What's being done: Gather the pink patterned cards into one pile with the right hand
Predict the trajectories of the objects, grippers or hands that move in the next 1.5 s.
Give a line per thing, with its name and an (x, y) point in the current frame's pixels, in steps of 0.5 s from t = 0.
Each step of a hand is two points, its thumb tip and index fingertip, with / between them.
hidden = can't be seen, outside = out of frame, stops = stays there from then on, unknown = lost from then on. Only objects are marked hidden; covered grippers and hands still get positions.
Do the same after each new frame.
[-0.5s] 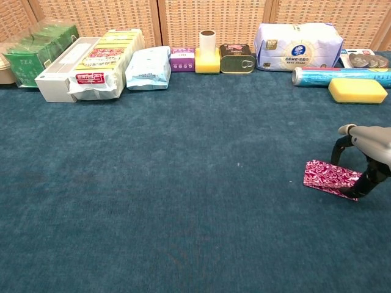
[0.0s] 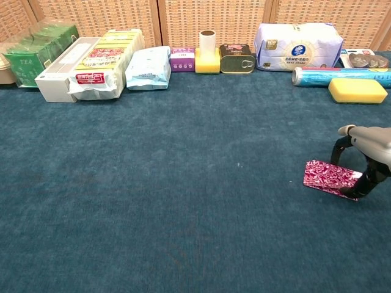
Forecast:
robot hand: (340, 190)/(334, 165) (339, 189)/(331, 160) (325, 178)/(308, 131) (353, 142)/(327, 76)

